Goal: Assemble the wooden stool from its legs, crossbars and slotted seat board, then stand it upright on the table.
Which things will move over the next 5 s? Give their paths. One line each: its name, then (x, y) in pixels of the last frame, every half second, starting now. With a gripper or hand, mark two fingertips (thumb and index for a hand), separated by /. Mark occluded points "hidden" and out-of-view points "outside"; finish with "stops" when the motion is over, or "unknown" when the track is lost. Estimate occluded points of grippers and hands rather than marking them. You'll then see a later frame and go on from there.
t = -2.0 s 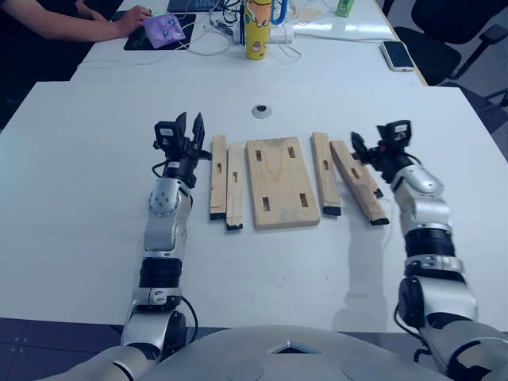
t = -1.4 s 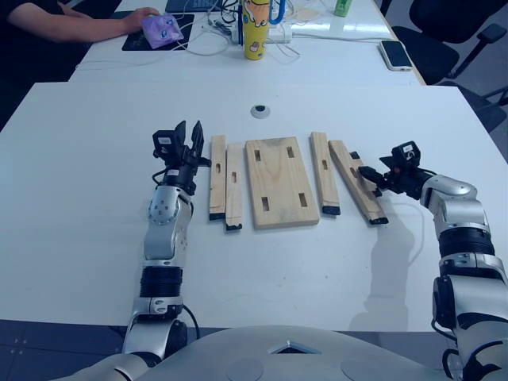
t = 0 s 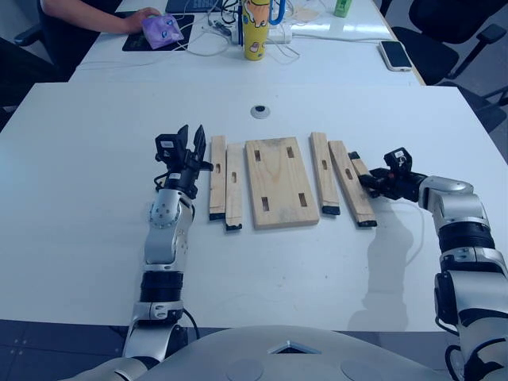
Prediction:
short black-tipped wooden crossbar: (364, 175) (376, 110) (300, 128) (275, 136) (267, 141) (260, 138) (217, 159) (211, 158) (211, 154) (209, 159) (210, 159)
left gripper: (188, 124)/(202, 124) (189, 125)/(202, 124) (241, 112)/(246, 111) (258, 116)/(263, 116) (253, 110)/(260, 113) (242, 109)/(248, 112) (197, 134)/(203, 137) (189, 134)/(195, 137) (189, 130)/(195, 132) (186, 138)/(192, 139) (188, 137)/(194, 139)
right gripper: (359, 178)/(370, 171) (370, 116)/(385, 110) (296, 138)/(310, 130) (272, 147)/(284, 137) (264, 151)/(275, 141) (264, 156)/(275, 143) (294, 169)/(305, 159) (288, 164)/(300, 155) (286, 164)/(297, 154) (283, 162)/(294, 152) (278, 163)/(289, 152)

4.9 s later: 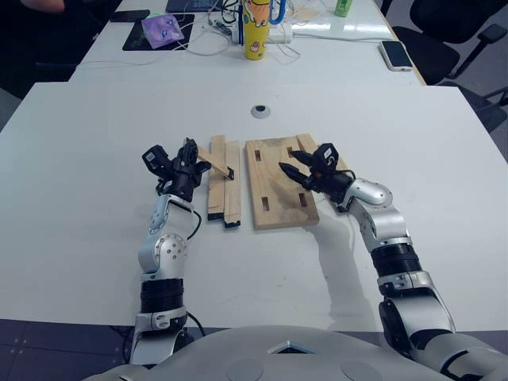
long wooden stool leg: (217, 177) (217, 177) (210, 177) (205, 177) stops
long wooden stool leg: (232, 184) (232, 183) (225, 187) (220, 190) (216, 192) stops
left gripper: (187, 138)/(193, 140) (191, 133)/(197, 135) (208, 137)/(214, 137) (209, 144)/(214, 142) (212, 125)/(218, 123) (217, 54)/(228, 56) (223, 48)/(232, 49) (224, 93)/(231, 93) (206, 44)/(213, 44) (220, 88)/(226, 88) (200, 100)/(213, 103)
right gripper: (279, 163)/(290, 152) (277, 163)/(288, 152) (275, 172)/(287, 162) (275, 174)/(287, 163) (274, 173)/(286, 163) (272, 170)/(284, 161) stops
person's hand: outside outside outside outside (148, 8)/(155, 9) (152, 9)/(159, 13) (153, 10)/(161, 14) (154, 10)/(162, 14) (154, 10)/(162, 14) (158, 8)/(166, 11) (161, 8)/(169, 11)

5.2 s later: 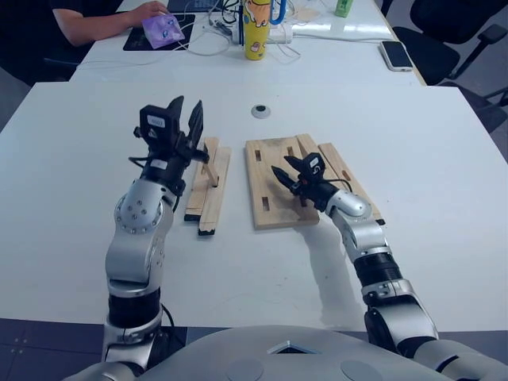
long wooden stool leg: (215, 190) (215, 190) (216, 190) (225, 177) (257, 135) (282, 136) (288, 141) (315, 128) (376, 92) (418, 66) (386, 77)
short black-tipped wooden crossbar: (208, 165) (208, 165) (208, 164) (214, 150) (233, 100) (253, 101) (257, 107) (284, 93) (351, 52) (398, 23) (364, 36)
left gripper: (183, 96)/(201, 100) (190, 129)/(215, 132) (196, 141)/(210, 142) (202, 125)/(211, 125) (212, 60)/(220, 64) (225, 53)/(234, 58) (226, 59)/(235, 63) (233, 82)/(242, 90) (251, 138)/(260, 155) (269, 186)/(277, 208) (286, 197)/(293, 215)
right gripper: (271, 166)/(284, 156) (272, 167)/(285, 157) (270, 166)/(282, 157) (281, 153)/(292, 145) (307, 114)/(313, 106) (312, 108)/(322, 97) (314, 102)/(331, 96) (340, 97)/(352, 90) (410, 75)/(420, 59) (458, 59)/(466, 36) (421, 69)/(428, 49)

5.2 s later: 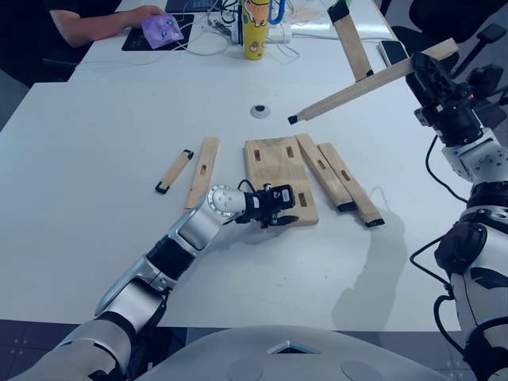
slotted wooden seat board: (281, 182) (275, 180) (269, 178) (264, 179) (263, 180) (263, 180) (262, 179) (262, 178) (261, 176) (261, 173) (260, 169)
long wooden stool leg: (373, 81) (363, 89) (353, 98) (339, 127) (324, 149) (312, 154) (307, 158) (306, 162) (304, 167) (305, 164) (305, 158)
short black-tipped wooden crossbar: (351, 41) (336, 53) (322, 64) (301, 104) (282, 137) (268, 153) (263, 161) (263, 164) (263, 167) (262, 163) (262, 158)
left gripper: (292, 202)/(299, 218) (284, 203)/(290, 219) (276, 204)/(281, 220) (268, 204)/(274, 221) (266, 205)/(272, 222) (266, 205)/(272, 223) (266, 205)/(273, 223) (265, 205)/(274, 223) (264, 206)/(274, 222) (264, 202)/(274, 217) (263, 196)/(274, 211)
right gripper: (406, 73)/(413, 54) (394, 75)/(399, 62) (382, 76)/(385, 69) (360, 97)/(361, 100) (337, 116)/(337, 126) (317, 123)/(317, 140) (315, 138)/(313, 158) (323, 158)/(320, 177) (331, 178)/(327, 197) (314, 138)/(311, 148) (290, 83)/(291, 82)

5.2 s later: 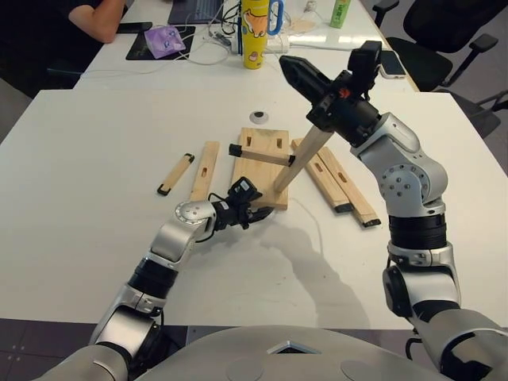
long wooden stool leg: (321, 175) (322, 174) (323, 173) (321, 172) (318, 172) (316, 171) (314, 171) (357, 86) (379, 48) (289, 169) (269, 206)
left gripper: (263, 194)/(274, 209) (264, 184)/(278, 198) (266, 174)/(282, 186) (268, 170)/(286, 183) (271, 171)/(288, 184) (273, 175)/(290, 187) (276, 175)/(294, 188) (274, 197)/(288, 214) (268, 199)/(281, 218) (251, 189)/(264, 216) (249, 174)/(258, 199)
right gripper: (280, 60)/(283, 56) (297, 115)/(307, 109) (313, 169)/(332, 162) (316, 192)/(339, 185) (310, 194)/(335, 188) (307, 188)/(329, 183) (308, 184)/(326, 181) (349, 111)/(366, 106) (376, 78)/(378, 62) (313, 189)/(310, 203) (296, 219)/(293, 239)

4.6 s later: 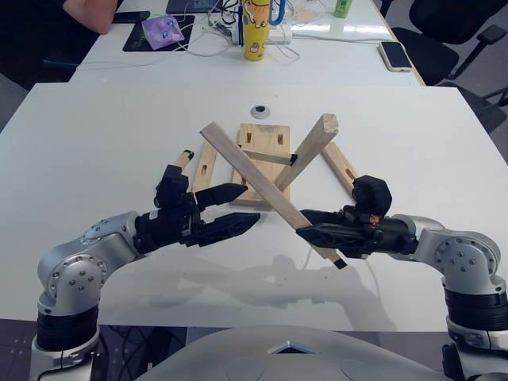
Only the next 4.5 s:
slotted wooden seat board: (262, 164) (262, 164) (262, 164) (262, 164) (261, 161) (261, 157) (266, 152) stops
long wooden stool leg: (306, 154) (306, 154) (306, 154) (306, 154) (304, 149) (305, 142) (317, 132) stops
long wooden stool leg: (271, 194) (268, 209) (266, 212) (263, 210) (229, 190) (201, 166) (199, 139) (219, 137) (219, 137) (209, 132)
short black-tipped wooden crossbar: (263, 155) (263, 155) (263, 155) (263, 155) (262, 150) (264, 145) (276, 138) stops
left gripper: (248, 187)/(260, 216) (249, 171)/(257, 194) (253, 180)/(257, 194) (251, 181)/(254, 190) (220, 164)/(224, 173) (194, 144)/(201, 154) (194, 120)/(207, 134) (220, 118)/(231, 138) (220, 118)/(230, 137) (211, 114)/(220, 133)
right gripper: (300, 211)/(296, 231) (294, 221)/(292, 241) (293, 223)/(291, 244) (291, 221)/(294, 239) (282, 209)/(293, 207) (276, 196)/(294, 179) (276, 182)/(290, 171) (260, 173)/(267, 170) (259, 174)/(263, 170) (260, 178)/(264, 174)

